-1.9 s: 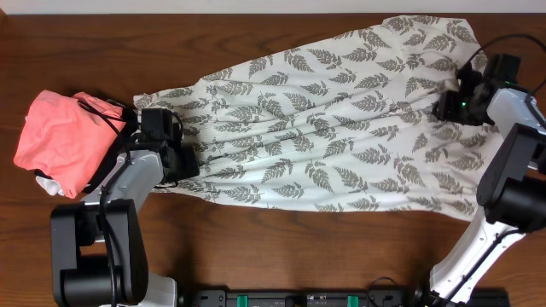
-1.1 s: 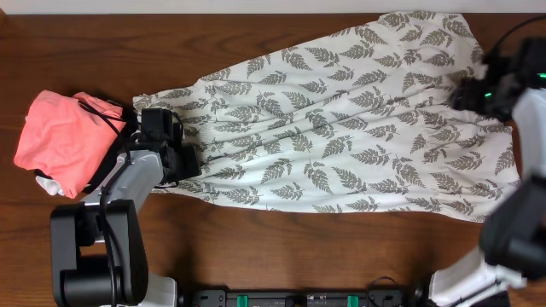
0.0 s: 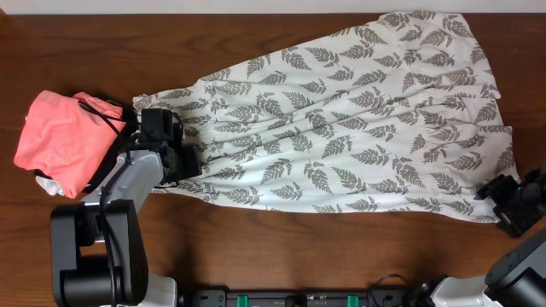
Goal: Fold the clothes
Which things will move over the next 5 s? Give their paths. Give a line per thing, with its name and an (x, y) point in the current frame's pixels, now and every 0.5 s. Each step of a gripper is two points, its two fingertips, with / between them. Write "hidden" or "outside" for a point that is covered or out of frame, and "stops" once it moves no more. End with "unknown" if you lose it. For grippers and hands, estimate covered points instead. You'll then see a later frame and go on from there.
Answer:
white fern-print dress: (362, 129) (362, 129) (362, 129) (361, 129) (364, 132) (366, 133) (365, 130) (363, 127) (362, 120) (361, 114) (358, 112)
robot's right gripper: (477, 198)/(497, 223) (467, 206)/(484, 229) (474, 215)/(474, 215) (497, 203)/(497, 203) (502, 219)/(502, 219) (518, 219)/(518, 219) (519, 215)/(519, 215) (502, 188)/(502, 188) (496, 154)/(496, 154) (489, 119)/(489, 119) (473, 113)/(473, 113)

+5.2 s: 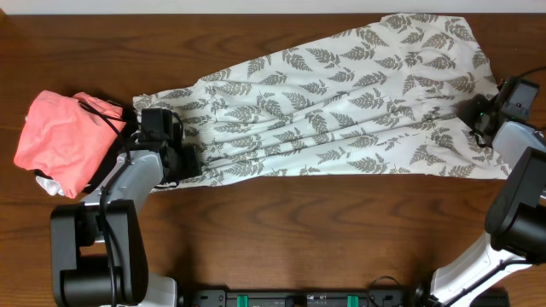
robot's right gripper: (473, 111)/(473, 111) (473, 106)/(473, 106) (481, 78)/(481, 78) (466, 85)/(472, 89) (467, 78)/(491, 94) (471, 108)/(471, 108) (456, 85)/(460, 87) (454, 79)/(460, 82) (460, 84)/(471, 89) (448, 116)/(457, 119) (441, 137)/(450, 140)

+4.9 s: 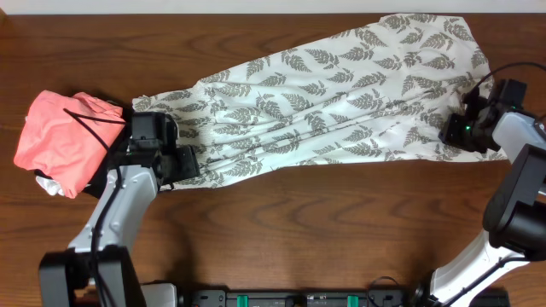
white fern-print dress: (352, 107) (361, 116) (369, 123) (371, 125) (374, 127) stops
robot's left gripper: (172, 168)/(195, 162) (190, 175)/(213, 172) (203, 187)/(226, 186) (203, 197)/(227, 196) (217, 200)/(240, 193) (229, 195)/(248, 181) (232, 197)/(246, 184) (239, 184)/(239, 183) (231, 163)/(231, 162) stops
robot's right gripper: (440, 135)/(449, 138) (448, 155)/(455, 157) (472, 181)/(477, 185) stops

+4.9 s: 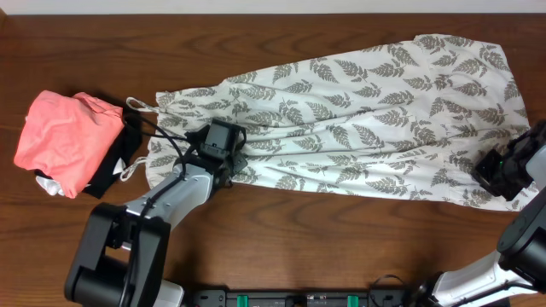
robot's right gripper: (474, 181)/(480, 186) (463, 170)/(469, 176) (421, 145)/(428, 147) (379, 159)/(387, 160) (376, 158)/(383, 157) (365, 170)/(371, 170) (365, 169)/(370, 168) (366, 176)/(372, 175) (363, 159)/(370, 159) (364, 177)/(371, 176) (366, 166)/(373, 164)

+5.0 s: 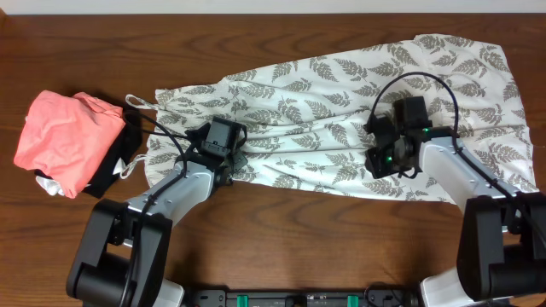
robot's left gripper: (227, 161)/(229, 159) (227, 161)/(229, 159) (227, 161)/(229, 159) (227, 161)/(229, 159) (227, 161)/(229, 159) (227, 161)/(229, 159) (223, 164)/(233, 157) (221, 165)/(235, 155) (219, 165)/(237, 154) (217, 171)/(240, 156) (214, 189)/(246, 170)
robot's right gripper: (366, 166)/(373, 164) (356, 178)/(362, 173) (355, 170)/(365, 158) (361, 166)/(367, 158) (359, 170)/(370, 154) (364, 165)/(366, 164) (366, 127)/(367, 126) (362, 133)/(365, 130) (375, 154)/(380, 152) (384, 165)/(389, 164) (399, 168)/(403, 168)

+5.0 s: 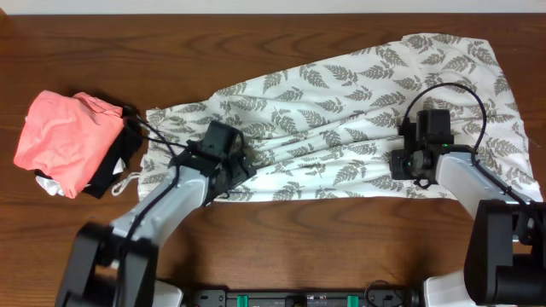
white fern-print dress: (366, 130) (384, 134) (389, 136) stops
robot's left gripper: (214, 189)/(246, 170) (200, 208)/(236, 188) (200, 229)/(232, 202) (178, 236)/(203, 204) (184, 228)/(201, 206) (194, 214)/(194, 213) (191, 198)/(191, 197) (175, 176)/(176, 175) (173, 178)/(176, 175) (166, 192)/(183, 174) (159, 171)/(179, 155)
robot's right gripper: (399, 168)/(403, 168) (422, 174)/(426, 175) (427, 176)/(431, 177) (427, 175)/(431, 177) (427, 175)/(431, 177) (427, 175)/(431, 177) (427, 175)/(431, 176) (427, 175)/(431, 176) (427, 175)/(432, 176) (427, 175)/(432, 177) (421, 170)/(435, 174)

